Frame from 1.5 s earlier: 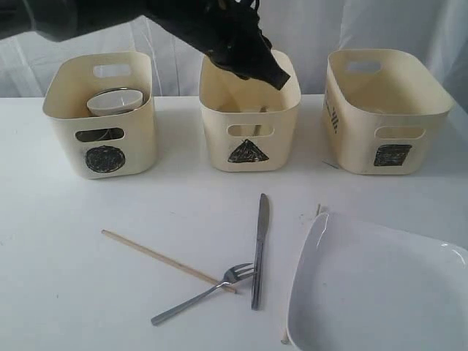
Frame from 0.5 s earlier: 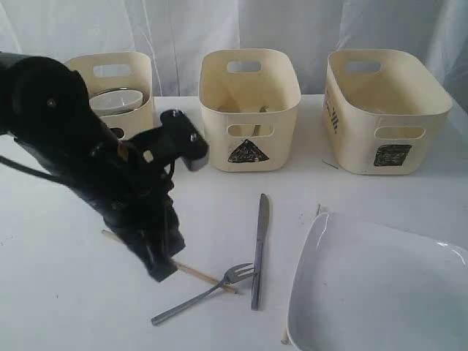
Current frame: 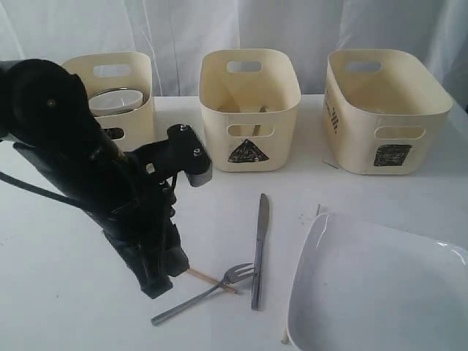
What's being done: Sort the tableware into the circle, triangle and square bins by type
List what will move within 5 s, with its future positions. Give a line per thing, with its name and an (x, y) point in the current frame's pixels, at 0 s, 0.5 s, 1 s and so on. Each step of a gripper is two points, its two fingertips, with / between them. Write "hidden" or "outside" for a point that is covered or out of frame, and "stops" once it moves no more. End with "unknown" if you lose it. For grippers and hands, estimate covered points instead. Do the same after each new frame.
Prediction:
metal fork: (208, 292) (208, 292) (208, 292) (208, 292) (209, 294) (211, 302) (218, 315) stops
black robot gripper: (181, 273)/(173, 244) (180, 287)/(187, 259) (179, 302)/(202, 274) (179, 309)/(208, 283) (185, 309)/(207, 288) (190, 311)/(195, 303) (188, 302)/(188, 295) (197, 262)/(197, 252) (218, 299)/(217, 277) (237, 334)/(236, 301) (233, 336)/(235, 304)

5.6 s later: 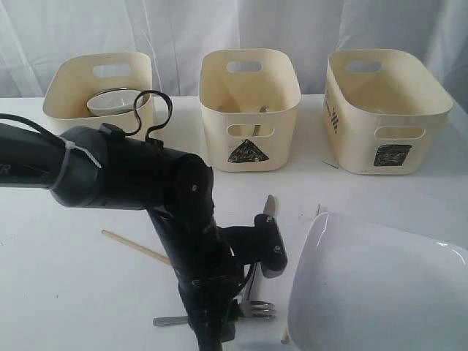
metal fork: (217, 315) (217, 315) (217, 318) (216, 324) (218, 289) (242, 178) (268, 59) (256, 102) (253, 131) stops
black robot gripper: (229, 339)/(234, 307) (232, 338)/(237, 309) (232, 334)/(236, 313) (228, 326)/(229, 317) (231, 290)/(231, 282) (247, 183)/(245, 176) (264, 68)/(259, 64) (259, 80)/(246, 74) (244, 89)/(225, 81) (169, 237)/(175, 214) (171, 290)/(184, 263)

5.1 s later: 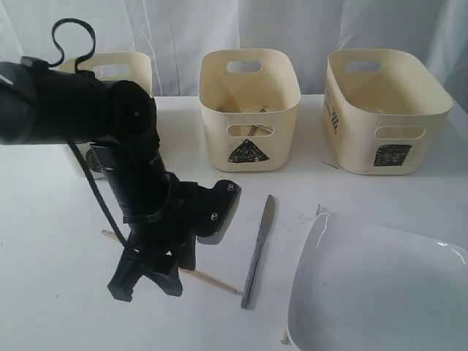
wooden chopstick: (170, 262) (170, 262) (170, 262) (170, 254) (174, 218) (178, 181) (230, 104) (273, 62) (288, 67) (280, 98) (258, 121)
black robot gripper: (175, 294)/(189, 268) (179, 285)/(192, 260) (181, 279)/(195, 256) (181, 276)/(193, 254) (189, 230)/(196, 214) (197, 183)/(198, 174) (235, 109)/(232, 102) (267, 72)/(263, 66) (283, 75)/(278, 70) (285, 94)/(280, 88) (263, 113)/(245, 105)

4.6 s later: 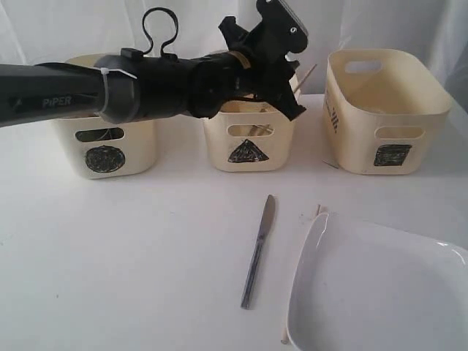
wooden chopstick: (279, 104) (253, 126) stops
metal table knife: (258, 251) (258, 251) (258, 251) (258, 251) (258, 251) (258, 251) (258, 251) (258, 251) (258, 251) (245, 243) (245, 224)
black robot gripper: (286, 97)/(281, 92) (257, 117)/(235, 108) (254, 214)/(215, 195) (266, 247)/(231, 233) (289, 264)/(247, 241) (282, 267)/(246, 243) (273, 265)/(242, 246) (273, 268)/(241, 249) (269, 268)/(240, 250) (235, 271)/(227, 267) (234, 250)/(226, 245)

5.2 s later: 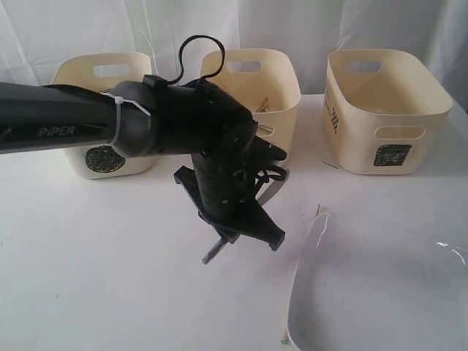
metal table knife: (246, 216) (279, 148) (292, 45) (264, 43) (268, 73) (269, 119) (250, 130) stops
black robot gripper: (233, 242)/(225, 237) (262, 178)/(253, 173) (270, 83)/(263, 80) (246, 81)/(240, 78) (245, 88)/(232, 84) (245, 90)/(225, 84) (229, 105)/(212, 99) (193, 141)/(177, 134) (195, 229)/(175, 219) (275, 336)/(257, 328) (287, 350)/(273, 338)

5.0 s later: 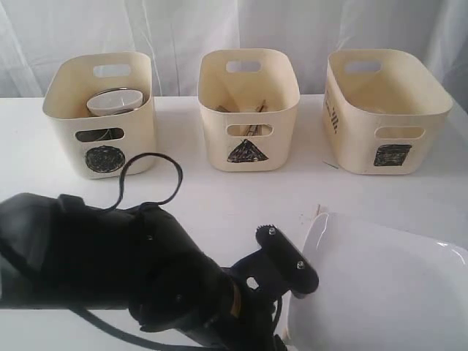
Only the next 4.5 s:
white square plate: (383, 290) (383, 290) (383, 290) (385, 289) (390, 286) (393, 284) stops
black robot gripper: (287, 350)/(273, 338) (291, 350)/(279, 336) (295, 350)/(285, 334) (301, 349)/(291, 331) (310, 340)/(300, 323) (309, 336)/(297, 320) (303, 331)/(292, 316) (300, 322)/(288, 309) (297, 313)/(284, 302) (298, 311)/(287, 301)

